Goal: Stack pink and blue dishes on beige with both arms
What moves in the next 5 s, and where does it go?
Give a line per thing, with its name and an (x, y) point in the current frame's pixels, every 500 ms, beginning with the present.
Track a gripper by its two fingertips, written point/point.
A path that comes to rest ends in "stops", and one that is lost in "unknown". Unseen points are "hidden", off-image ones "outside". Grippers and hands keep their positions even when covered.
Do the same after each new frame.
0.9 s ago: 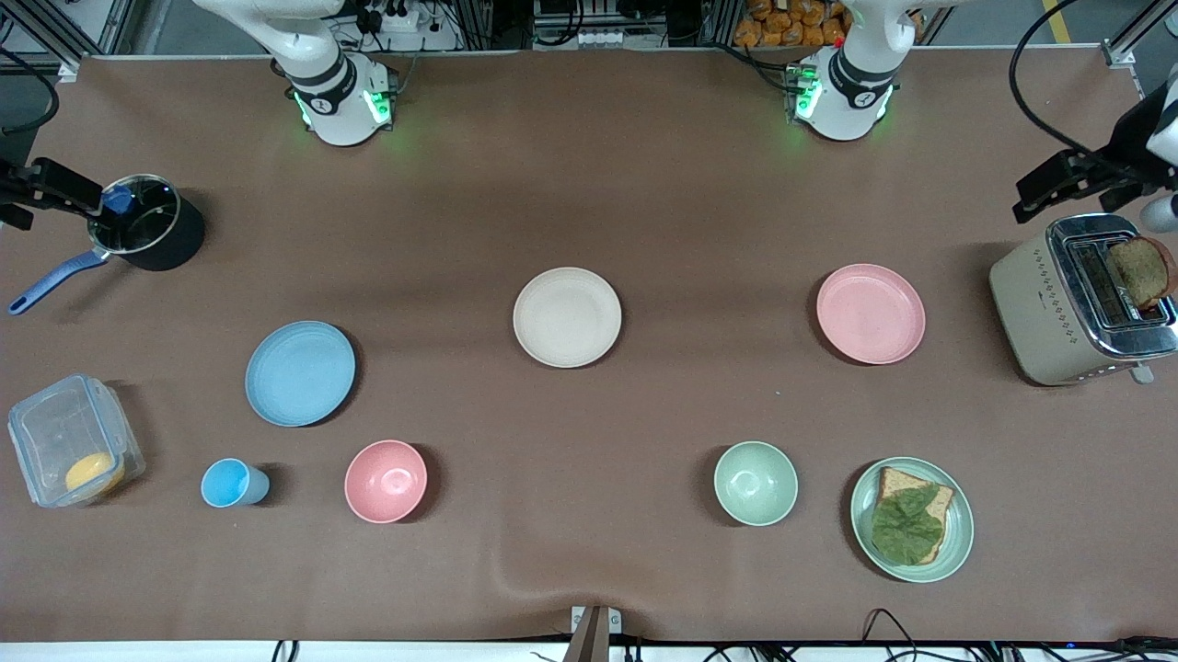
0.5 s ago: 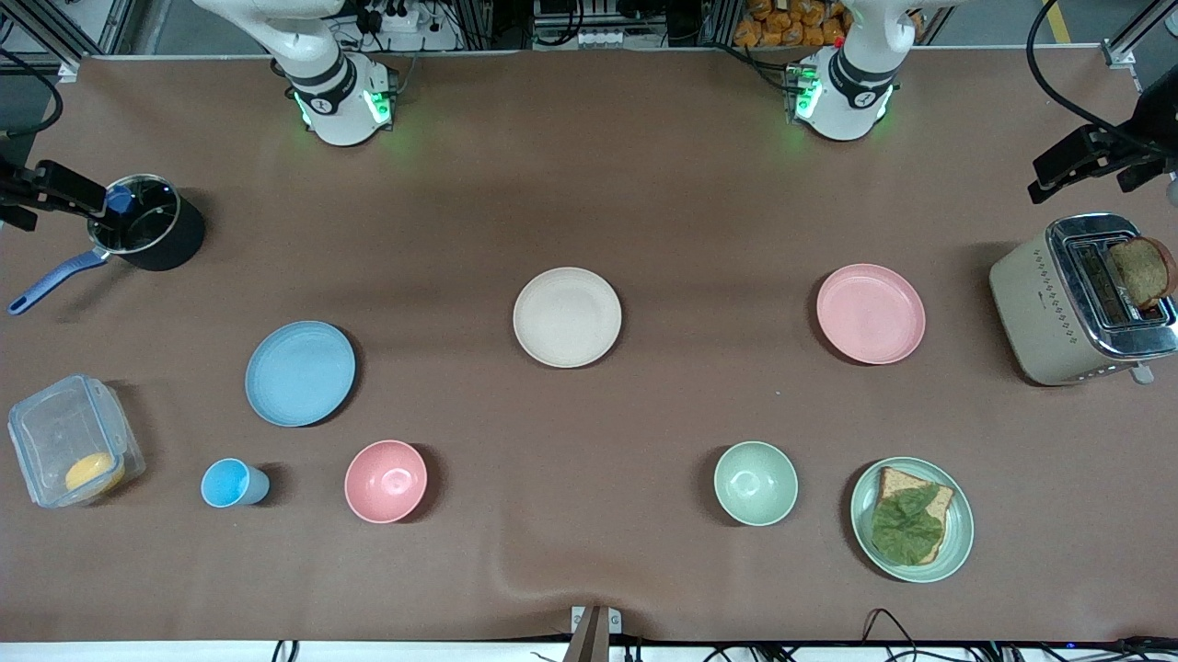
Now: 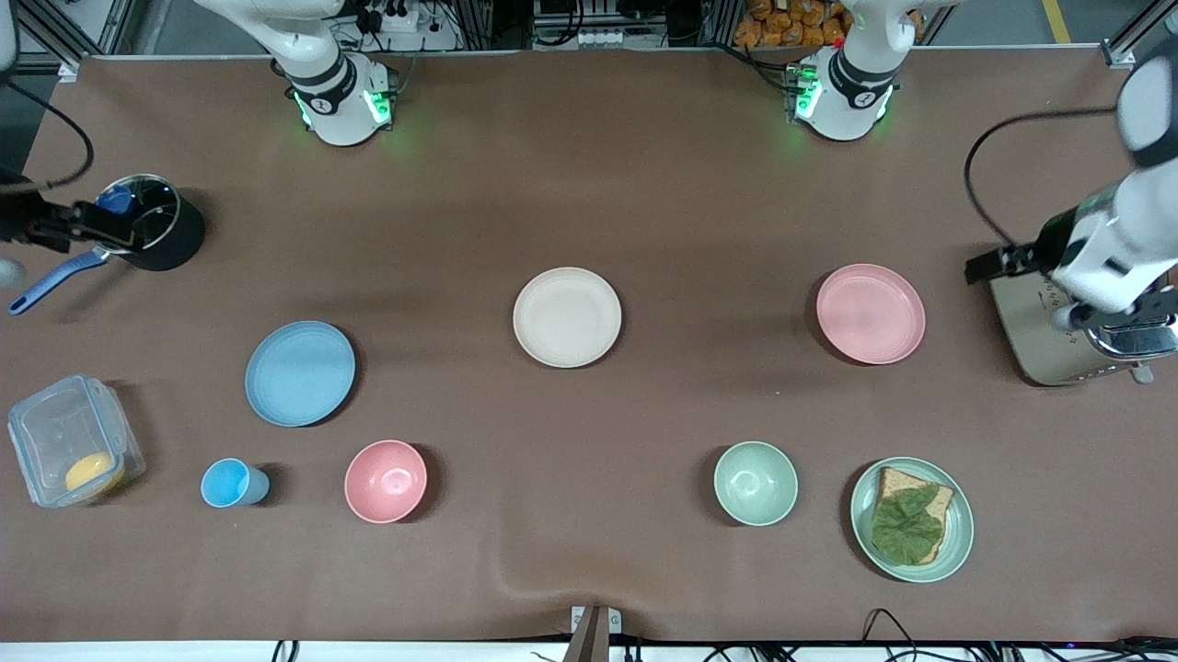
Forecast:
pink plate: (871, 313) (871, 313) (871, 313) (871, 313) (871, 313) (849, 335) (712, 308) (617, 274) (589, 276) (574, 304) (569, 309)
blue plate: (300, 373) (300, 373) (300, 373) (300, 373) (302, 373) (295, 359) (304, 338) (307, 338) (304, 338) (307, 338) (322, 337)
robot's left gripper: (968, 282)/(1031, 271) (916, 310)/(965, 298) (908, 317)/(951, 304) (906, 316)/(934, 307) (911, 315)/(924, 311) (899, 322)/(902, 321) (762, 291)/(764, 290) (658, 248)/(660, 247) (639, 263)/(641, 262) (619, 285)/(621, 284) (609, 290)/(612, 290)
robot's right gripper: (75, 249)/(141, 249) (157, 312)/(207, 317) (218, 351)/(261, 357) (245, 352)/(274, 357) (261, 356)/(265, 357) (244, 342)/(247, 343) (253, 321)/(255, 321) stops

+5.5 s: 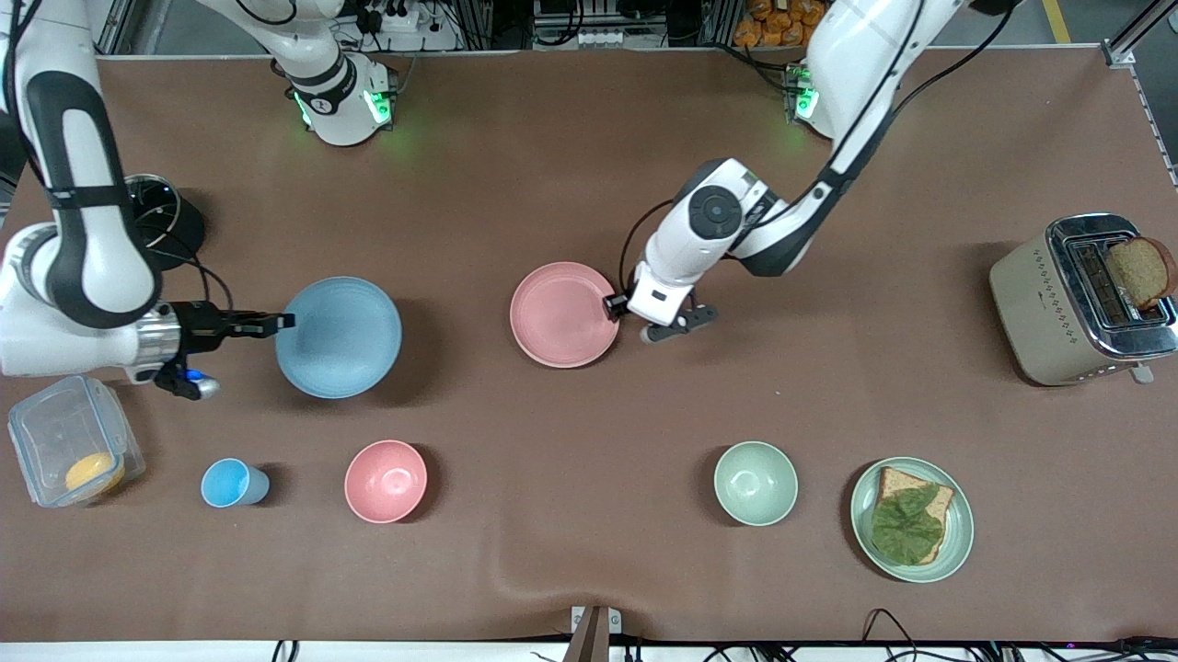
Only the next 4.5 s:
blue plate: (339, 336) (453, 316) (489, 314) (524, 312) (553, 311) (560, 313) stops
robot's left gripper: (613, 316)/(634, 309) (736, 335)/(789, 317) (911, 287)/(980, 275) (994, 270)/(1069, 258) (996, 259)/(1073, 247) (982, 257)/(1060, 247) (982, 257)/(1059, 247) (994, 258)/(1071, 246) (995, 257)/(1072, 245) (999, 246)/(1076, 234)
robot's right gripper: (289, 319)/(291, 319) (401, 305)/(404, 305) (470, 296)/(473, 296) (494, 301)/(497, 301) (501, 301)/(504, 301) (510, 300)/(512, 300) (484, 305)/(509, 306) (308, 327)/(360, 326) (135, 293)/(201, 288) (71, 261)/(148, 258)

